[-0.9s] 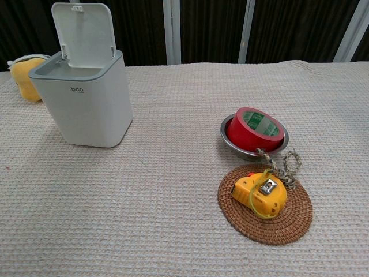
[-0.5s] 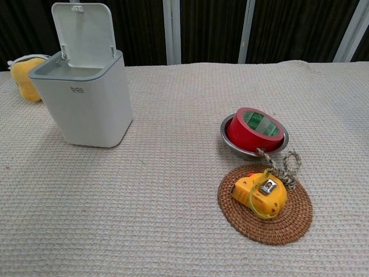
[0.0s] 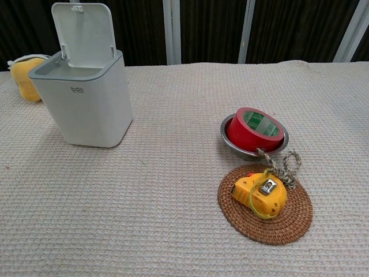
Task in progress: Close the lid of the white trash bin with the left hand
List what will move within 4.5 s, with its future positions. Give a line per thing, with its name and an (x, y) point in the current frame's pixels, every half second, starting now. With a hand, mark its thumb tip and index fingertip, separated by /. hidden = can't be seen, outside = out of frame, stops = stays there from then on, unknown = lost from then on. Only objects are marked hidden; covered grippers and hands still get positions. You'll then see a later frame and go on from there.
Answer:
white trash bin lid: (85, 35) (85, 35) (85, 35) (85, 35) (80, 35) (73, 51) (75, 62) stops
left robot hand: outside outside outside (63, 12)/(76, 20) (53, 10)/(68, 20) (37, 33)/(62, 46) (35, 51)/(62, 64) (35, 56)/(62, 68) outside outside

